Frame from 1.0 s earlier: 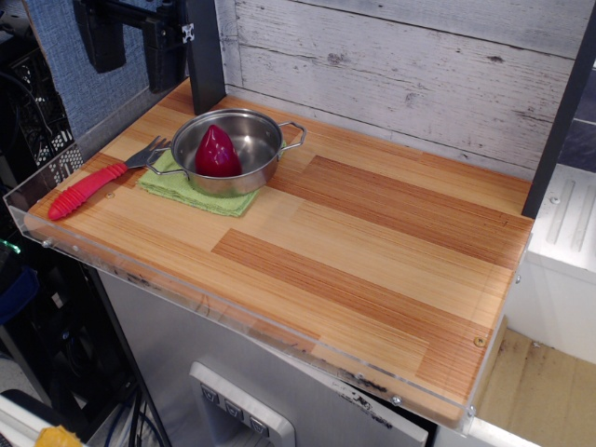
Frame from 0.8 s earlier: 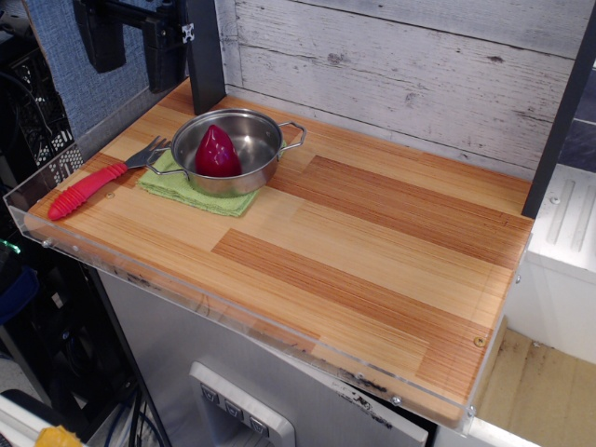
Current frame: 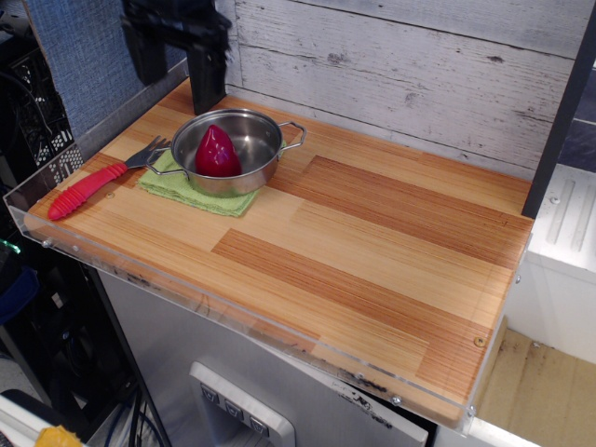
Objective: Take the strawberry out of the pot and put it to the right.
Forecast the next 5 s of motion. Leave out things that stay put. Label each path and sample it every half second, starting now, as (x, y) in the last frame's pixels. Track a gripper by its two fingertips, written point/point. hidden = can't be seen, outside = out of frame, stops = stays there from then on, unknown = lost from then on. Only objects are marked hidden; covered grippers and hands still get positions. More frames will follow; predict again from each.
red toy strawberry: (217, 155) (217, 155) (217, 155) (219, 156) (221, 157) (218, 144) (212, 122) (279, 84) (386, 87) (406, 132) (401, 190)
black robot gripper: (154, 80)/(209, 99) (162, 124)/(215, 142) (174, 141)/(223, 157) (187, 148)/(235, 164) (200, 156)/(246, 171) (201, 143)/(247, 158) (196, 115)/(241, 133) (258, 83)/(311, 100) (363, 86)/(420, 104) (384, 129)/(437, 150) (382, 183)/(430, 210)

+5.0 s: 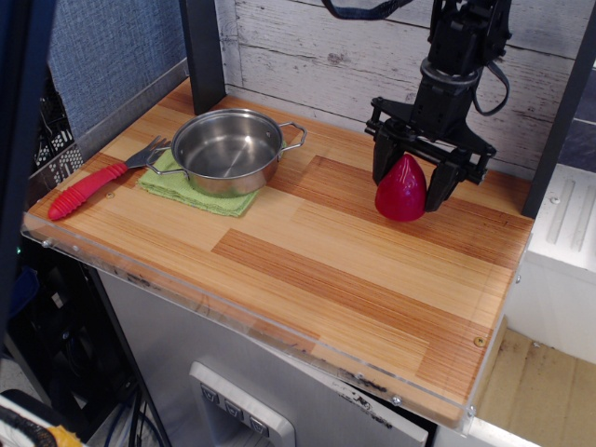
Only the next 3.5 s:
red toy strawberry: (401, 190) (406, 189) (402, 186) (399, 196) (396, 205) stops
black robot gripper: (382, 183)/(430, 210) (387, 182)/(435, 210) (380, 172)/(430, 200) (367, 165)/(426, 189) (353, 159)/(422, 178) (209, 43)/(279, 51) outside (210, 7)/(284, 26)

